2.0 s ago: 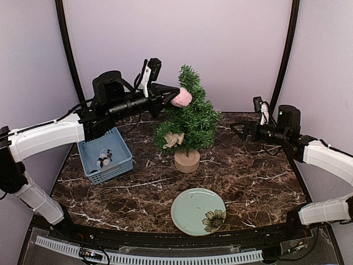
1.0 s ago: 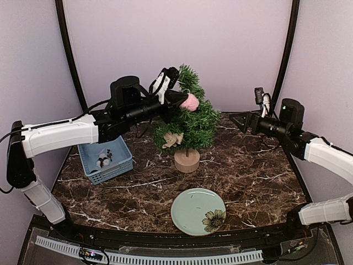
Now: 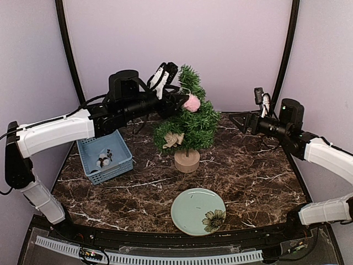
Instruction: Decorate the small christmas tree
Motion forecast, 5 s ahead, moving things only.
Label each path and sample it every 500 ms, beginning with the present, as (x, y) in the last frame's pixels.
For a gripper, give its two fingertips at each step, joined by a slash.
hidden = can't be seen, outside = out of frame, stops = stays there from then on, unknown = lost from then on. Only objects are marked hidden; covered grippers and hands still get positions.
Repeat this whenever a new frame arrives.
robot's left gripper: (178, 89)/(187, 97) (171, 86)/(179, 93) (161, 82)/(164, 88) (174, 85)/(176, 90) (177, 92)/(178, 96) (178, 96)/(178, 98) (178, 96)/(178, 96) (174, 86)/(174, 86) (174, 80)/(176, 86) (176, 95)/(178, 99) (178, 96)/(178, 96)
robot's right gripper: (229, 117)/(240, 115) (228, 116)/(237, 113) (226, 113)/(233, 108) stops

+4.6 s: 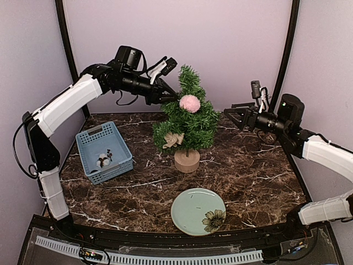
pink pom-pom ornament: (190, 104) (190, 104) (190, 104) (190, 104) (190, 104) (190, 104) (190, 104) (190, 104) (187, 102) (181, 100) (180, 104)
small christmas tree: (187, 123) (187, 123) (187, 123) (187, 123) (187, 123) (187, 123) (187, 123) (187, 123) (184, 123) (175, 123) (178, 122)
robot's left gripper: (177, 96)/(178, 98) (178, 96)/(178, 96) (172, 76)/(172, 76) (173, 65)/(173, 65) (177, 60)/(177, 62) (160, 106)/(164, 115) (170, 114)/(173, 122) (174, 117)/(175, 122) (175, 119)/(175, 119) (170, 101)/(170, 101) (172, 112)/(172, 112)
robot's right gripper: (225, 112)/(232, 107) (225, 111)/(232, 107) (225, 111)/(232, 106) (219, 110)/(227, 103) (214, 108)/(223, 100) (214, 109)/(223, 100) (214, 109)/(224, 100) (214, 109)/(224, 100) (214, 109)/(224, 100) (214, 109)/(224, 100) (211, 109)/(221, 103)

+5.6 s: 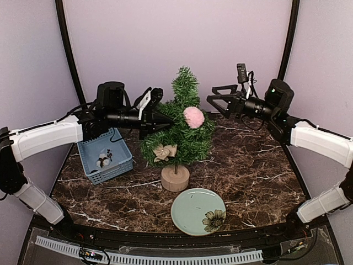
small christmas tree: (179, 133) (178, 134) (179, 132) (180, 129) (184, 123) stops
robot's left gripper: (174, 122)/(174, 122) (175, 123)/(175, 123) (175, 121)/(175, 122) (177, 117)/(177, 117) (178, 117)/(178, 117) (175, 116)/(176, 118) (171, 110)/(172, 114) (170, 116)/(172, 122) (170, 118)/(170, 118) (167, 112)/(168, 114) (173, 116)/(174, 120)
robot's right gripper: (208, 99)/(212, 91) (193, 95)/(196, 86) (182, 92)/(183, 89) (185, 85)/(186, 85) (186, 85)/(187, 85) (185, 86)/(185, 85) (183, 87)/(183, 86) (183, 87)/(183, 86) (183, 86)/(183, 86) (182, 86)/(183, 84) (182, 84)/(184, 82)

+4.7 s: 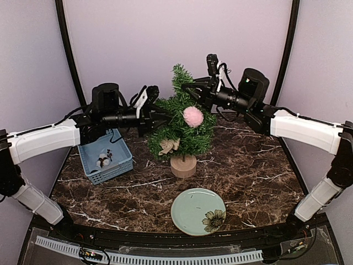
pink pom-pom ornament: (193, 116) (194, 116) (194, 116) (194, 115) (197, 115) (200, 117) (201, 117) (200, 117) (199, 117) stops
robot's left gripper: (169, 113)/(171, 118) (173, 118)/(174, 118) (170, 109)/(170, 109) (174, 91)/(174, 91) (181, 93)/(182, 93) (180, 97)/(180, 97) (172, 106)/(172, 106) (169, 117)/(169, 117) (175, 127)/(175, 127) (183, 124)/(183, 124) (187, 121)/(187, 121)
robot's right gripper: (182, 86)/(183, 84) (182, 84)/(184, 81) (182, 84)/(185, 80) (186, 87)/(194, 76) (193, 104)/(200, 89) (195, 121)/(202, 106) (198, 123)/(206, 108) (199, 124)/(206, 112) (199, 123)/(204, 114) stops

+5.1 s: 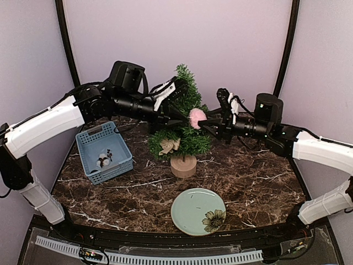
robot's left gripper: (187, 120)/(187, 120) (189, 109)/(190, 110) (188, 104)/(188, 104) (184, 112)/(184, 112) (181, 115)/(181, 116) (173, 107)/(179, 114) (140, 106)/(151, 111) (131, 138)/(140, 139) (149, 157)/(155, 156) (163, 161)/(167, 160) (171, 163)/(174, 162)
robot's right gripper: (199, 124)/(202, 116) (199, 124)/(202, 116) (198, 124)/(201, 117) (198, 124)/(201, 116) (198, 123)/(201, 116) (197, 126)/(203, 113) (209, 113)/(218, 99) (235, 111)/(243, 111) (225, 135)/(229, 136) (206, 142)/(210, 144) (199, 147)/(203, 149)

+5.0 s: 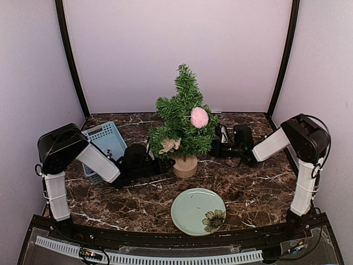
pink pom-pom ornament: (200, 118) (188, 119) (181, 117) (185, 118) (186, 118) (187, 116) (182, 109) (176, 101) stops
small christmas tree: (184, 124) (189, 124) (192, 123) (191, 123) (192, 123) (195, 121) (197, 118) (196, 116) stops
robot's left gripper: (171, 163)/(175, 162) (176, 156)/(177, 156) (179, 150)/(180, 150) (168, 151)/(170, 150) (171, 161)/(176, 160) (178, 164)/(182, 162) (179, 155)/(182, 153) (181, 147)/(184, 146) (169, 145)/(175, 143) (138, 126)/(146, 122) (94, 136)/(106, 130)
robot's right gripper: (199, 148)/(203, 149) (206, 150)/(209, 152) (207, 151)/(211, 153) (211, 149)/(214, 151) (218, 146)/(221, 149) (218, 145)/(221, 148) (218, 145)/(221, 148) (218, 147)/(221, 150) (221, 146)/(224, 149) (228, 139)/(231, 142) (235, 126)/(239, 128)

